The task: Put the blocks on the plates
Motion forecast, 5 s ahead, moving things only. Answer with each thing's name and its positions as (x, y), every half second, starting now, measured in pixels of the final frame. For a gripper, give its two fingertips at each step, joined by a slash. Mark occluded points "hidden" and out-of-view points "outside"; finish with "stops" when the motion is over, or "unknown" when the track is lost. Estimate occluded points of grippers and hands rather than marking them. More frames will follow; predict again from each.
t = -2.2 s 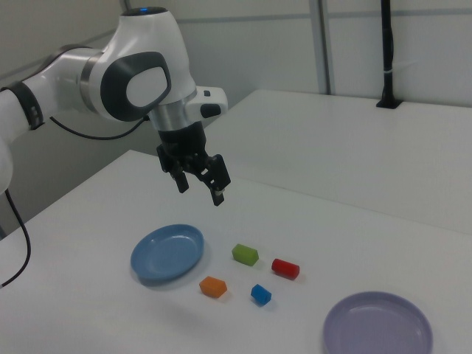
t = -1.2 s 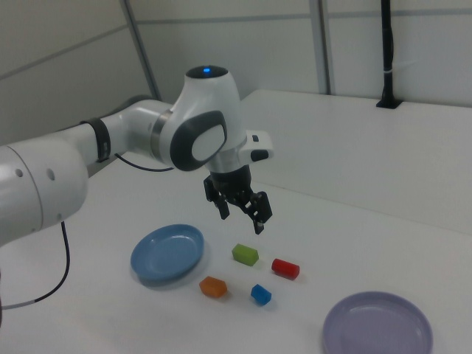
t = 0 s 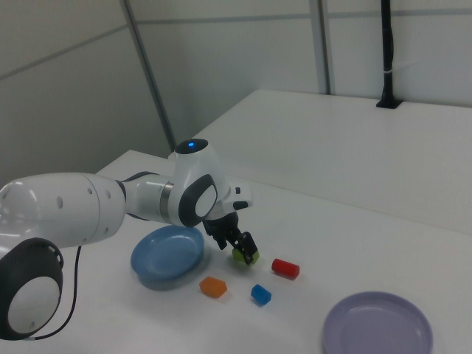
green block: (245, 254) (245, 254) (246, 252) (217, 245) (172, 235) (173, 241) (175, 247) stops
gripper: (249, 262)/(225, 249) (257, 258)/(235, 247) (257, 259)/(239, 250) (249, 244)/(231, 236) (178, 243)/(159, 239) (187, 247)/(165, 243) (214, 237)/(190, 232) (209, 216)/(185, 207) (223, 262)/(195, 250) (230, 286)/(199, 279) (233, 289)/(203, 281)

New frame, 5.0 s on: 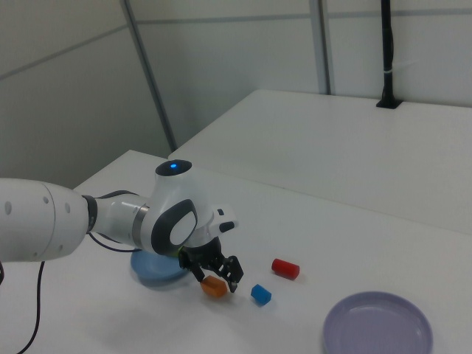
orange block: (213, 287) (212, 288) (212, 290) (213, 292) (205, 279) (177, 266) (152, 257) (155, 259) stops
red cylinder block: (285, 268) (285, 268) (285, 268) (285, 268) (285, 268) (285, 268) (285, 268) (285, 268) (286, 268) (289, 265) (292, 261)
gripper: (233, 289)/(203, 281) (231, 287)/(206, 281) (233, 287)/(203, 278) (224, 288)/(206, 283) (219, 280)/(208, 278) (177, 245)/(166, 244) (161, 253)/(151, 252) (175, 247)/(156, 246) (251, 249)/(222, 246) (292, 272)/(262, 264) (298, 271)/(274, 265)

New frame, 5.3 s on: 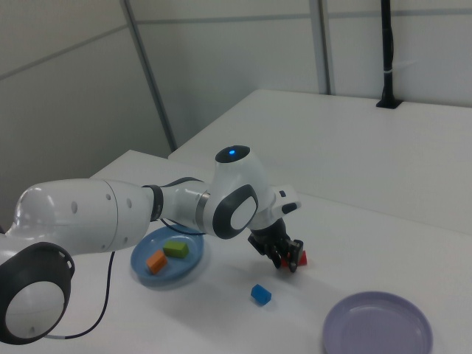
red cylinder block: (294, 260) (296, 260) (298, 260) (301, 260) (304, 261) (308, 261) (309, 260) (335, 269) (358, 293) (365, 320) (367, 326)
gripper: (294, 269)/(279, 266) (295, 268)/(277, 263) (289, 266)/(272, 249) (302, 281)/(288, 260) (301, 281)/(290, 254) (304, 276)/(298, 253) (314, 271)/(309, 256) (338, 271)/(333, 260) (381, 327)/(372, 314) (377, 334)/(365, 320) (353, 310)/(321, 286)

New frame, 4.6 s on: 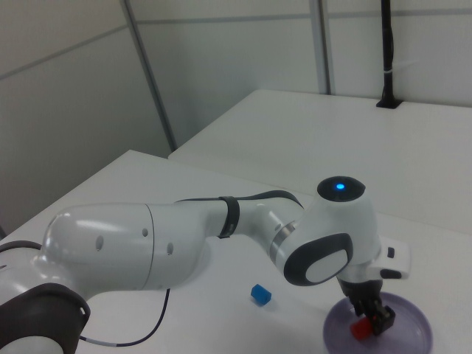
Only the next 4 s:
blue block: (261, 295) (261, 295) (264, 294) (270, 294) (276, 293) (320, 315) (348, 332) (353, 344) (355, 350)
gripper: (378, 332)/(363, 316) (334, 301)/(300, 278) (275, 304)/(249, 284) (273, 302)/(255, 288) (284, 297)/(272, 289) (343, 319)/(328, 311) (360, 333)/(342, 323) (355, 310)/(320, 290) (274, 243)/(244, 230)

